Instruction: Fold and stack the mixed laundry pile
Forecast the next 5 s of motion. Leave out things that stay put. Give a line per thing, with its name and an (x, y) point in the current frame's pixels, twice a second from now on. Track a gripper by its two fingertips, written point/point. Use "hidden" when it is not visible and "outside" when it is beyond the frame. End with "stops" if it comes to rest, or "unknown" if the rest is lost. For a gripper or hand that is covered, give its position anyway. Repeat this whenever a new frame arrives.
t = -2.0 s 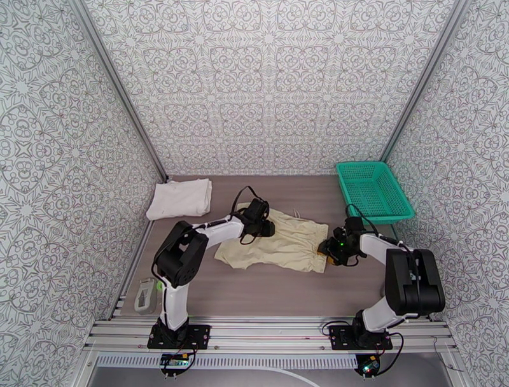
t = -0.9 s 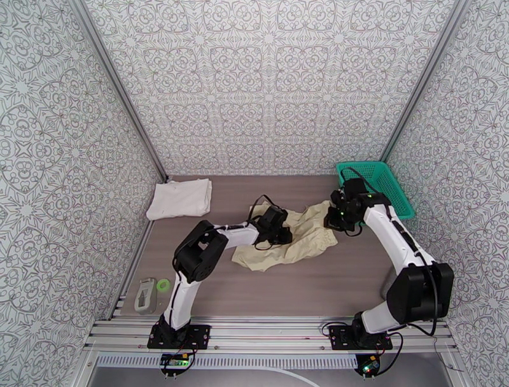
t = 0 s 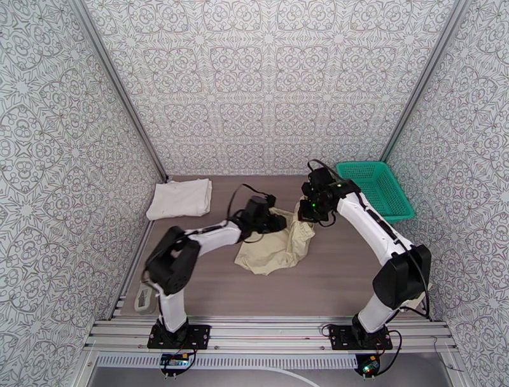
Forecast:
beige shorts: (275, 241) (263, 239) (258, 240) (254, 244) (254, 244) (254, 242) (253, 241) (251, 241) (251, 241) (251, 240) (251, 235)
left gripper: (286, 227)/(284, 219) (237, 247)/(237, 240) (236, 251)/(239, 246) (227, 249)/(230, 244) (212, 249)/(215, 243) (239, 244)/(241, 239) (242, 248)/(245, 243) (223, 247)/(226, 241) (203, 242)/(209, 232) (196, 252)/(208, 238) (198, 254)/(212, 238)
right gripper: (299, 216)/(301, 219) (284, 214)/(285, 217) (257, 218)/(259, 221) (238, 237)/(240, 240) (226, 241)/(229, 244) (252, 224)/(255, 227) (261, 215)/(264, 219) (256, 220)/(262, 225) (245, 237)/(250, 254) (235, 252)/(233, 279) (235, 255)/(236, 272)

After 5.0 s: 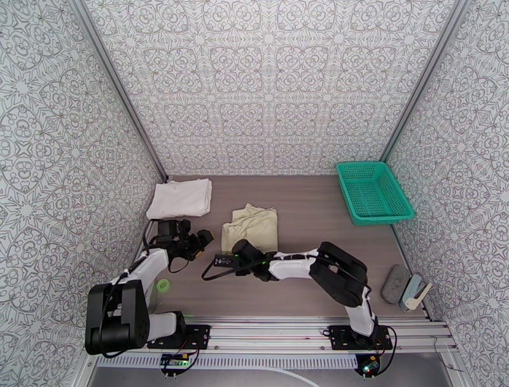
beige shorts: (251, 235) (253, 230) (255, 229) (258, 226) (232, 209) (205, 194) (187, 194) (180, 200) stops
left gripper: (198, 254)/(212, 238) (217, 257)/(230, 238) (227, 249)/(237, 234) (238, 239)/(242, 233) (223, 208)/(224, 203) (203, 185)/(203, 181) (181, 185)/(180, 181) (171, 192)/(170, 186) (174, 184)/(172, 174) (211, 228)/(193, 225) (208, 236)/(185, 234)
right gripper: (235, 255)/(236, 272) (242, 246)/(243, 265) (247, 243)/(247, 263) (251, 240)/(251, 261) (275, 229)/(265, 249) (293, 220)/(275, 239) (297, 218)/(277, 236) (309, 218)/(292, 229) (350, 219)/(334, 221) (357, 224)/(332, 224) (361, 224)/(330, 223)

